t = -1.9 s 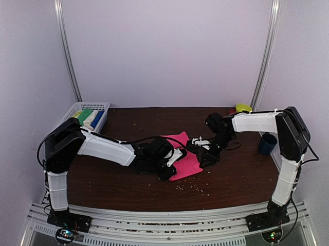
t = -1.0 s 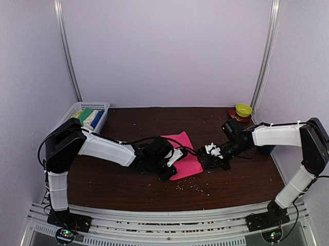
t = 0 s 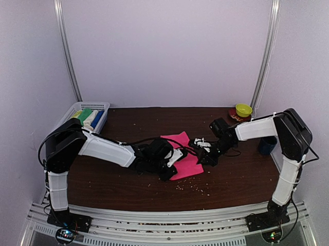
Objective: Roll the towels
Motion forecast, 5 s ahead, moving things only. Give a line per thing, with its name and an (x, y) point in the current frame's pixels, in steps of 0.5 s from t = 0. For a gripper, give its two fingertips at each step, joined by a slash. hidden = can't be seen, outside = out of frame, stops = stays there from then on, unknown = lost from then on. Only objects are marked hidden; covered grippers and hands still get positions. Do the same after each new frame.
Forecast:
left gripper: (177, 173)/(176, 171) (177, 173)/(176, 171) (179, 173)/(177, 171) (179, 173)/(177, 171) (179, 173)/(177, 171) (178, 173)/(176, 171) (170, 176)/(168, 174) (161, 181)/(155, 177) (165, 186)/(160, 180) (164, 184)/(162, 176) (167, 179)/(167, 174)
right gripper: (197, 164)/(198, 159) (207, 147)/(208, 144) (218, 173)/(217, 152) (207, 183)/(206, 164) (198, 182)/(199, 166) (191, 179)/(195, 166) (190, 177)/(192, 170) (189, 177)/(189, 174) (191, 176)/(190, 174) stops

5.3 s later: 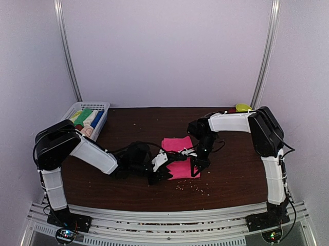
pink towel: (179, 158) (180, 157) (181, 156) (181, 155) (181, 155) (181, 155) (181, 155) (181, 154) (181, 153) (182, 156) (185, 162)
left gripper: (172, 177)/(171, 175) (172, 173)/(171, 172) (173, 172)/(172, 170) (173, 171)/(172, 169) (173, 170)/(172, 169) (173, 170)/(172, 169) (173, 170)/(172, 169) (172, 169)/(171, 167) (168, 169)/(166, 167) (167, 178)/(160, 175) (170, 182)/(166, 176)
right gripper: (193, 177)/(192, 175) (194, 175)/(193, 174) (201, 169)/(199, 166) (200, 178)/(198, 163) (195, 178)/(195, 161) (193, 177)/(194, 161) (192, 177)/(194, 162) (190, 175)/(192, 164) (189, 172)/(190, 167) (191, 172)/(190, 170) (193, 178)/(192, 175)

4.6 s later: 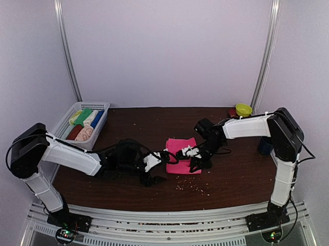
pink towel: (182, 156) (186, 162) (187, 163) (188, 164) (189, 164) (190, 164) (189, 162) (188, 160) (188, 158) (187, 157) (187, 155)
left gripper: (167, 179)/(159, 176) (170, 182)/(166, 176) (174, 183)/(172, 176) (177, 181)/(175, 176) (180, 179)/(178, 176) (181, 177)/(180, 175) (181, 174)/(180, 172) (180, 172)/(179, 170) (178, 169)/(177, 167) (175, 166)/(174, 164) (169, 165)/(165, 161)
right gripper: (191, 172)/(190, 170) (194, 178)/(192, 176) (196, 179)/(195, 177) (200, 176)/(197, 172) (203, 174)/(199, 166) (206, 171)/(203, 160) (206, 174)/(205, 162) (202, 178)/(201, 162) (198, 177)/(198, 164) (195, 175)/(196, 166) (193, 170)/(194, 165)

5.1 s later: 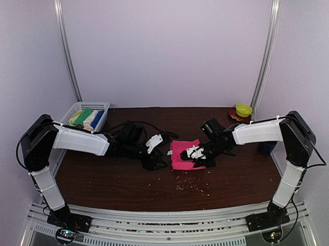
pink towel: (187, 155) (188, 155) (190, 160) (191, 161) (192, 161) (193, 163) (197, 167) (197, 167) (195, 165) stops
left gripper: (168, 166)/(162, 160) (172, 172)/(167, 167) (178, 176)/(176, 168) (181, 179)/(179, 168) (184, 179)/(182, 170) (184, 178)/(183, 173) (186, 178)/(185, 176) (188, 176)/(187, 174) (187, 175)/(186, 174) (186, 175)/(185, 173) (183, 175)/(183, 172)
right gripper: (193, 168)/(194, 164) (194, 167)/(193, 164) (195, 170)/(195, 168) (197, 172)/(196, 170) (198, 173)/(197, 171) (200, 173)/(198, 169) (206, 170)/(202, 162) (216, 174)/(212, 158) (208, 177)/(203, 159) (203, 177)/(202, 163) (201, 175)/(201, 165)

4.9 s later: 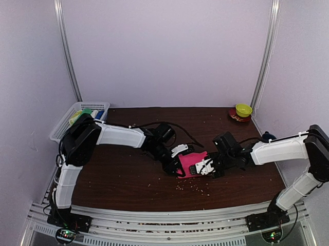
left gripper: (185, 176)/(184, 173) (176, 167)/(173, 162) (181, 178)/(180, 171) (187, 179)/(185, 170) (190, 179)/(188, 170) (191, 178)/(189, 172) (191, 177)/(190, 174) (191, 173)/(190, 170) (191, 170)/(190, 167) stops
right gripper: (201, 175)/(202, 165) (198, 171)/(199, 168) (199, 170)/(199, 167) (199, 170)/(199, 167) (199, 170)/(198, 168) (200, 171)/(199, 168) (206, 170)/(204, 162) (217, 168)/(213, 156) (223, 174)/(222, 156) (218, 186)/(217, 168) (204, 183)/(203, 165)

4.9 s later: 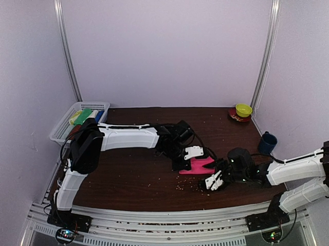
pink towel: (197, 166) (196, 166) (194, 164) (191, 162) (190, 161) (191, 158) stops
left gripper: (191, 170)/(190, 167) (191, 170)/(190, 167) (188, 170)/(187, 165) (175, 164)/(179, 156) (160, 158)/(168, 148) (170, 162)/(175, 154) (181, 163)/(185, 158) (184, 164)/(192, 159) (186, 160)/(195, 155) (187, 159)/(195, 154) (189, 159)/(196, 153)
right gripper: (205, 184)/(203, 166) (199, 179)/(203, 161) (198, 176)/(201, 163) (196, 171)/(198, 164) (196, 166)/(196, 163) (196, 164)/(196, 161) stops

